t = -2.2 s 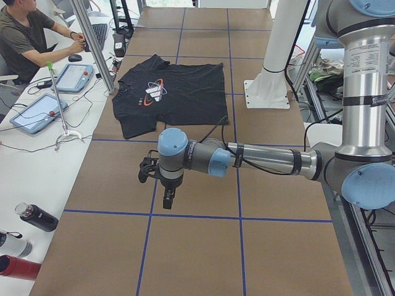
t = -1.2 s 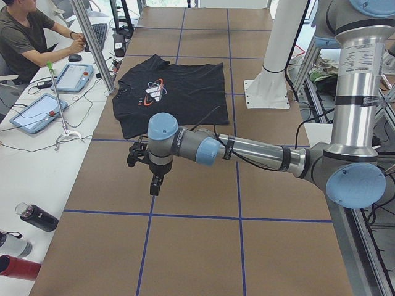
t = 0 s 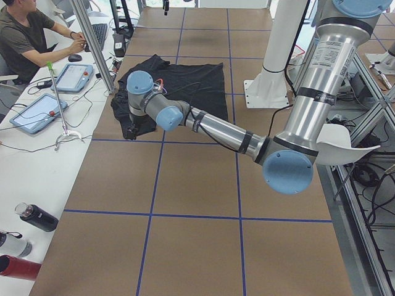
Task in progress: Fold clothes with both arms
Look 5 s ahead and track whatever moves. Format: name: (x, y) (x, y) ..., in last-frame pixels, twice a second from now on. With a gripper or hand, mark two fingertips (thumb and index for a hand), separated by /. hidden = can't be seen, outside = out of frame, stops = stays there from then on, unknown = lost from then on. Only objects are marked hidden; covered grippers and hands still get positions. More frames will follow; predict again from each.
robot's left gripper: (135, 137)/(146, 123) (129, 131)/(139, 117) (122, 130)/(131, 116) (123, 126)/(132, 112) stops
robot's right gripper: (167, 15)/(165, 10) (162, 25)/(162, 20) (159, 38)/(158, 33) (155, 48)/(153, 42) (157, 55)/(155, 49) (156, 56)/(155, 51) (156, 57)/(154, 52) stops

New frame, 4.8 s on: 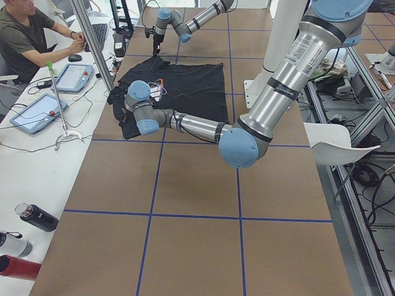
human hand on the left: (81, 41)/(86, 43) (81, 41)/(86, 43) (81, 41)/(86, 43) (81, 41)/(86, 43) (81, 41)/(86, 43) (81, 40)/(86, 42) (78, 35)/(82, 38) (74, 30)/(78, 34) (63, 24)/(67, 26) (50, 19)/(53, 17) (38, 13)/(40, 8)
robot's left gripper: (123, 123)/(131, 109) (123, 123)/(131, 109) (123, 123)/(131, 109) (123, 124)/(131, 110) (123, 124)/(131, 110) (123, 124)/(131, 110) (123, 124)/(131, 110) (122, 124)/(130, 111) (121, 127)/(127, 113) (122, 133)/(126, 122) (123, 135)/(125, 128)
robot's right gripper: (156, 56)/(155, 54) (156, 55)/(156, 55) (154, 54)/(154, 54) (152, 54)/(152, 54) (147, 64)/(147, 64) (142, 72)/(142, 72) (140, 73)/(140, 73) (139, 73)/(140, 71) (144, 66)/(147, 62) (153, 59)/(155, 56) (157, 56)/(159, 53)

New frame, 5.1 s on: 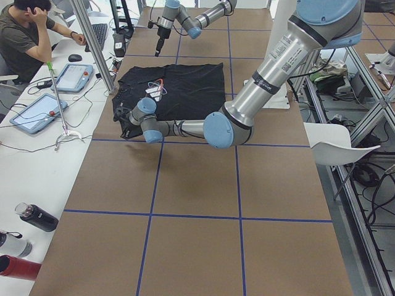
human hand on the left: (35, 12)/(37, 7) (35, 12)/(37, 7) (35, 12)/(37, 7) (35, 12)/(37, 7) (35, 12)/(37, 7) (36, 12)/(38, 7) (58, 24)/(62, 22) (78, 35)/(83, 36) (81, 41)/(85, 42) stops
robot's left gripper: (123, 136)/(126, 129) (126, 138)/(128, 131) (125, 139)/(128, 133) (126, 139)/(128, 133) (127, 138)/(128, 134) (128, 135)/(128, 135) (128, 126)/(128, 126) (132, 111)/(132, 111) (136, 101)/(136, 101) (134, 91)/(134, 91) (132, 92)/(133, 89)

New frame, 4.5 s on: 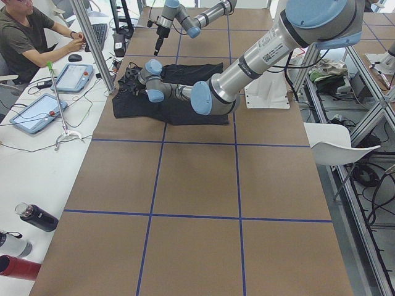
robot's left gripper: (134, 91)/(134, 91) (132, 92)/(133, 89) (133, 94)/(135, 82) (140, 93)/(142, 79) (160, 99)/(162, 84) (181, 104)/(182, 88) (187, 105)/(187, 89) stops
robot's right gripper: (156, 55)/(158, 52) (157, 55)/(158, 52) (157, 55)/(159, 52) (161, 55)/(163, 52) (176, 49)/(178, 46) (192, 46)/(194, 43) (209, 56)/(211, 51) (219, 62)/(219, 56) (221, 64)/(221, 59) stops

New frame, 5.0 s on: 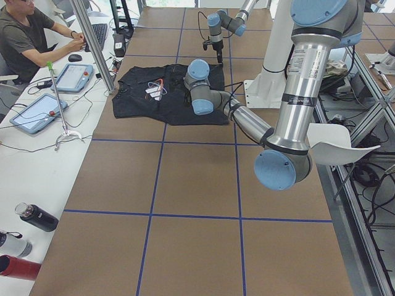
robot's left gripper: (186, 102)/(187, 86) (185, 102)/(187, 86) (185, 103)/(186, 86) (185, 103)/(186, 86) (187, 104)/(188, 88) (203, 108)/(201, 92) (218, 115)/(216, 101) (221, 121)/(218, 107) (224, 122)/(221, 109) (226, 123)/(223, 110) (229, 124)/(226, 111)

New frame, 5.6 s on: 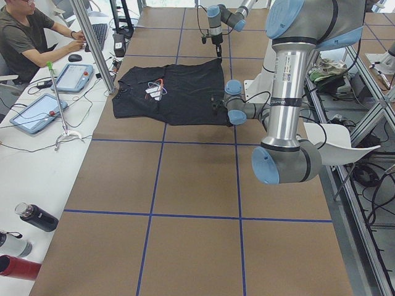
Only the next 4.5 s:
black printed T-shirt: (172, 93) (172, 93) (172, 93) (172, 93) (173, 91) (178, 91) (191, 91) (203, 91) (205, 91) (200, 91)
robot's left gripper: (229, 125)/(226, 112) (228, 124)/(226, 114) (228, 122)/(226, 115) (227, 118)/(227, 118) (227, 111)/(227, 111) (231, 110)/(231, 109) (245, 105)/(244, 105) (265, 96)/(265, 95) (264, 92)/(264, 91) (249, 88)/(249, 87)
robot's right gripper: (222, 61)/(222, 61) (222, 61)/(222, 60) (222, 60)/(222, 60) (222, 60)/(222, 60) (222, 58)/(222, 58) (228, 54)/(228, 54) (238, 48)/(238, 48) (245, 42)/(246, 42) (244, 41)/(244, 41) (233, 37)/(233, 37)

